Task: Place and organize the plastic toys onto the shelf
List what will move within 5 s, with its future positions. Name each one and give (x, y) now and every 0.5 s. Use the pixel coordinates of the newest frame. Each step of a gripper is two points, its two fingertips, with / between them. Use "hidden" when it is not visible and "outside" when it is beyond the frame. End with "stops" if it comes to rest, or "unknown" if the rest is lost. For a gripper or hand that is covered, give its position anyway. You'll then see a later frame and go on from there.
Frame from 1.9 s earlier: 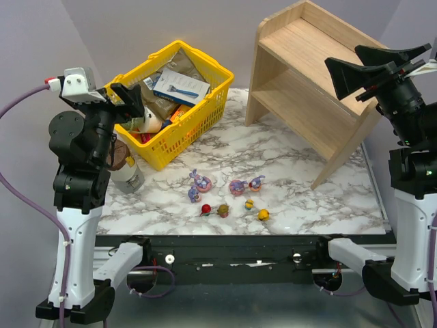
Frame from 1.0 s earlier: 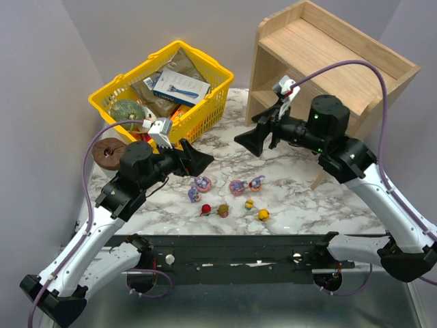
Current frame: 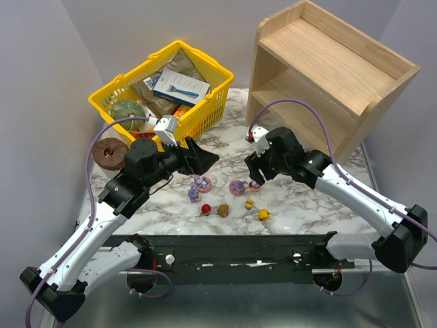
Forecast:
purple bunny toy in orange cup: (256, 183) (256, 183) (256, 183) (258, 178) (262, 166) (266, 156) (269, 165) (271, 171) (274, 174) (277, 175) (277, 176)
robot's left gripper: (201, 154)/(219, 156) (200, 153)/(218, 156) (198, 153)/(217, 156) (197, 154)/(215, 156) (196, 154)/(215, 156) (212, 148)/(230, 158) (249, 155)/(260, 175) (266, 161)/(274, 180) (279, 166)/(283, 177) (280, 163)/(286, 181) (277, 157)/(286, 181)
robot's right gripper: (251, 176)/(263, 165) (258, 185)/(266, 173) (256, 183)/(263, 171) (256, 179)/(258, 176) (262, 171)/(262, 171) (271, 151)/(271, 151) (276, 162)/(276, 162) (274, 166)/(274, 166) (277, 169)/(277, 169) (281, 170)/(281, 170) (284, 170)/(284, 170)

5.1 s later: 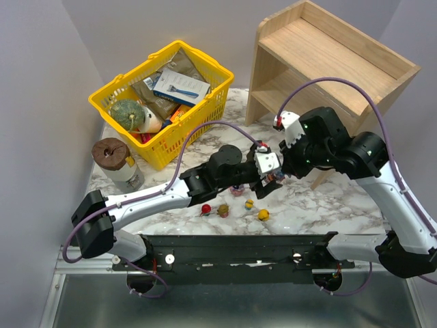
purple bunny toy in orange cup: (277, 176) (275, 171) (272, 173) (276, 171) (280, 169) (300, 146) hidden hidden hidden hidden hidden
robot's left gripper: (274, 160)/(282, 185) (268, 163)/(277, 189) (270, 157)/(279, 180) (274, 161)/(280, 177) (277, 162)/(284, 176) (296, 142)/(305, 153) (321, 127)/(331, 136) (323, 131)/(332, 139) (327, 129)/(335, 138) stops
robot's right gripper: (283, 169)/(283, 169) (283, 164)/(283, 164) (280, 165)/(280, 165) (280, 165)/(280, 165) (278, 157)/(292, 147) (308, 118)/(331, 112) (308, 118)/(330, 113) (310, 119)/(332, 114) (313, 124)/(335, 119) stops

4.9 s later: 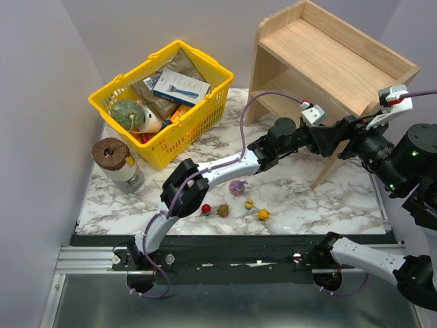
purple bunny toy on pink cake: (238, 187) (238, 187) (238, 187) (238, 187) (238, 187) (238, 187) (237, 187) (235, 178) (241, 185) stops
robot's left gripper: (328, 128)/(336, 138) (326, 127)/(338, 139) (318, 126)/(334, 143) (280, 124)/(299, 142) (200, 138)/(225, 146) (174, 138)/(200, 144) (180, 142)/(206, 149) (198, 152)/(219, 166) (224, 162)/(238, 182) (239, 168)/(248, 189) (242, 172)/(249, 187)
robot's right gripper: (312, 126)/(335, 121) (312, 126)/(336, 121) (311, 128)/(337, 123) (308, 132)/(336, 127) (251, 169)/(265, 160) (237, 187)/(244, 179) (239, 186)/(241, 184) (241, 170)/(241, 170) (247, 175)/(247, 175) stops

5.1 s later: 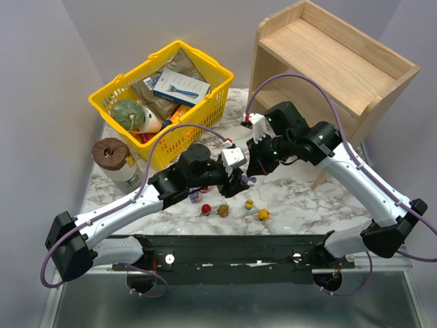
purple bunny toy on pink cake: (243, 182) (244, 180) (251, 163) (279, 134) (301, 116) (306, 115) (305, 116) (304, 119) stops
robot's left gripper: (243, 173)/(249, 186) (245, 172)/(250, 183) (246, 163)/(252, 173) (282, 129)/(289, 137) (303, 111)/(311, 118) (302, 111)/(310, 119) (303, 111)/(311, 119) (304, 114)/(311, 122) (307, 113)/(316, 124) (302, 112)/(316, 127) (298, 112)/(313, 129)
robot's right gripper: (248, 173)/(248, 173) (245, 171)/(251, 168) (255, 149)/(275, 140) (296, 133)/(317, 121) (289, 133)/(311, 121) (290, 133)/(313, 122) (286, 134)/(310, 124) (284, 137)/(307, 128) (286, 140)/(310, 131) stops

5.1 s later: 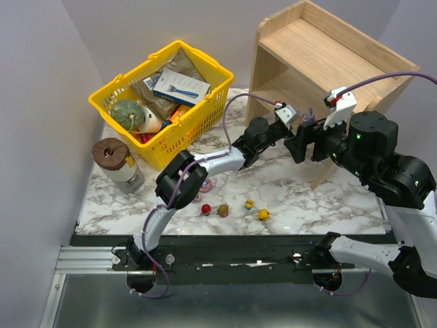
robot's left gripper: (297, 112)/(312, 129) (300, 109)/(313, 123) (302, 112)/(311, 123) (302, 113)/(312, 123) (303, 114)/(314, 125) (297, 111)/(313, 125) (270, 122)/(288, 136) (254, 129)/(272, 142) (282, 111)/(294, 127) (300, 102)/(308, 121) (304, 110)/(310, 127)
robot's right gripper: (286, 140)/(310, 131) (284, 140)/(309, 131) (284, 140)/(309, 132) (284, 141)/(309, 132) (285, 141)/(310, 133) (286, 142)/(312, 134) (280, 142)/(306, 136) (281, 137)/(295, 136) (287, 129)/(311, 129) (297, 133)/(323, 130) (296, 137)/(322, 133)

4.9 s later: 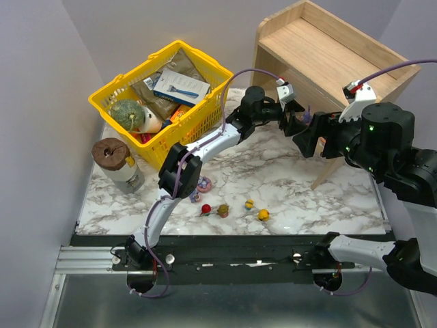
robot's left gripper: (303, 110)/(309, 127) (305, 114)/(309, 124) (302, 115)/(311, 125) (297, 114)/(309, 122) (294, 113)/(309, 124) (287, 115)/(306, 129) (245, 123)/(267, 135) (163, 143)/(190, 144) (150, 148)/(178, 150) (150, 145)/(178, 148) (147, 142)/(175, 145)
robot's right gripper: (296, 136)/(322, 133) (294, 140)/(320, 136) (296, 141)/(322, 137) (296, 143)/(323, 139) (297, 145)/(323, 141) (299, 144)/(325, 141) (277, 152)/(300, 146) (208, 181)/(223, 169) (189, 198)/(193, 180) (189, 200)/(190, 186) (190, 192)/(190, 189)

